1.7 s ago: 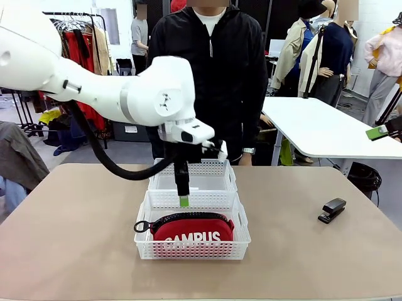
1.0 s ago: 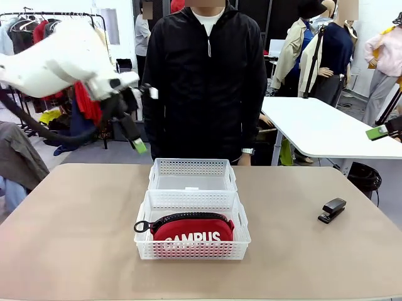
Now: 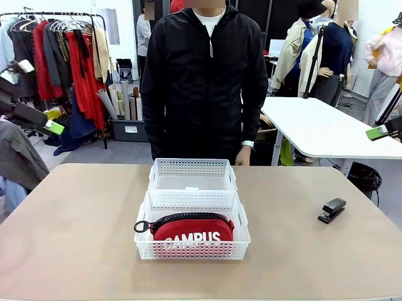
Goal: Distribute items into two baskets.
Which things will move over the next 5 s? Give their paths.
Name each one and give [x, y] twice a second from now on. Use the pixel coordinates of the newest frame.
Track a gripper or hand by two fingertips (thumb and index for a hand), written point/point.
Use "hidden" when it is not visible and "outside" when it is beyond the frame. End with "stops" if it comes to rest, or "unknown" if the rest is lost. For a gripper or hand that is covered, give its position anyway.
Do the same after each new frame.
hand on the right: [237, 166]/[241, 173] [264, 155]/[276, 163] [288, 155]/[306, 163] [297, 163]/[319, 173] [296, 163]/[317, 174] [294, 163]/[315, 174] [295, 163]/[316, 173] [296, 165]/[316, 177] [299, 168]/[319, 180] stops
robot's left gripper: [60, 131]/[51, 131] [48, 128]/[41, 130] stops
robot's right gripper: [369, 139]/[367, 136] [369, 139]/[367, 136] [369, 139]/[367, 136] [369, 139]/[367, 136] [369, 139]/[367, 136] [368, 139]/[365, 136] [363, 144]/[351, 140] [362, 166]/[340, 162] [359, 181]/[328, 173] [357, 194]/[324, 185] [351, 196]/[320, 184]

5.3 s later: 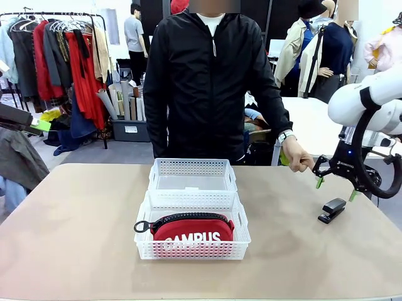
hand on the right: [302, 169]/[322, 181] [302, 169]/[322, 181] [303, 170]/[323, 182] [304, 171]/[325, 183] [282, 171]/[297, 181] [255, 171]/[263, 179] [245, 171]/[249, 178] [245, 172]/[250, 179] [245, 172]/[249, 179] [242, 171]/[246, 178] [239, 171]/[244, 178]
robot's right gripper: [349, 199]/[320, 187] [348, 202]/[320, 189] [349, 207]/[321, 194] [349, 211]/[322, 198] [348, 213]/[322, 199] [348, 213]/[322, 200] [348, 213]/[322, 200] [344, 214]/[325, 204] [338, 213]/[328, 208] stops

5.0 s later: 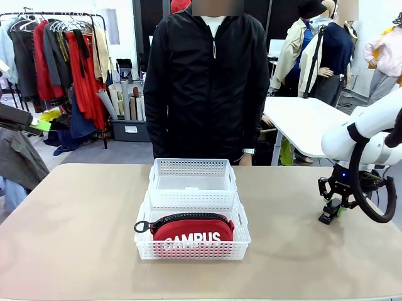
black stapler: [331, 211] [338, 191] [346, 172] [348, 161] [348, 154] [345, 155] [348, 156] [348, 156] [348, 156] [341, 155] [310, 153]
hand on the left: outside outside outside outside outside outside [175, 158]/[170, 166] [182, 150]/[177, 161] [189, 141]/[183, 156] [195, 134]/[188, 152] [194, 135]/[187, 153]
hand on the right: [239, 171]/[244, 178] [239, 171]/[243, 178] [238, 172]/[243, 179] [238, 172]/[242, 179] [237, 172]/[242, 179] [237, 171]/[241, 178] [236, 170]/[240, 177] [234, 169]/[239, 176] [232, 168]/[237, 175] stops
robot's right gripper: [338, 213]/[328, 208] [340, 198]/[330, 193] [344, 171]/[334, 169] [343, 157]/[335, 159] [343, 150]/[338, 155] [338, 153]/[335, 159] [341, 153]/[338, 159] [341, 153]/[338, 159] [341, 153]/[338, 159] [339, 153]/[336, 159] [314, 142]/[311, 149]

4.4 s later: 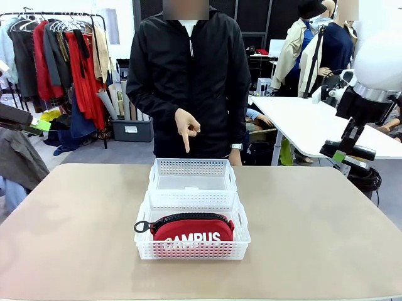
black stapler: [347, 156] [316, 153] [285, 151] [254, 148] [225, 149] [207, 159] [195, 171] [194, 173] [194, 176] [194, 178] [195, 180]
robot's right gripper: [340, 153]/[337, 159] [320, 145]/[317, 151] [283, 138]/[282, 145] [248, 146]/[247, 153] [218, 147]/[218, 154] [203, 159]/[203, 166] [192, 171]/[192, 178] [190, 174]/[191, 179] [191, 179]/[191, 184] [191, 180]/[191, 185] [194, 180]/[194, 185]

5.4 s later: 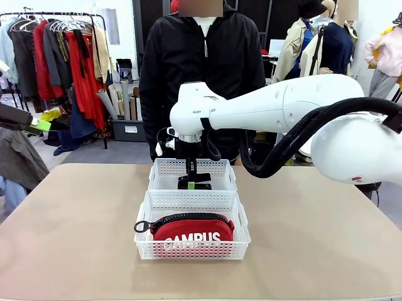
hand on the right: [235, 171]/[240, 177] [236, 171]/[240, 177] [236, 171]/[241, 178] [238, 172]/[243, 179] [241, 172]/[245, 179] [243, 173]/[247, 180] [245, 173]/[249, 180] stops
robot's right gripper: [191, 183]/[191, 188] [192, 179]/[192, 187] [198, 167]/[197, 178] [204, 164]/[202, 175] [204, 166]/[202, 176] [204, 166]/[202, 176] [220, 156]/[217, 165] [248, 148]/[245, 154] [285, 150]/[284, 151] [315, 150]/[316, 143] [335, 167]/[332, 157]

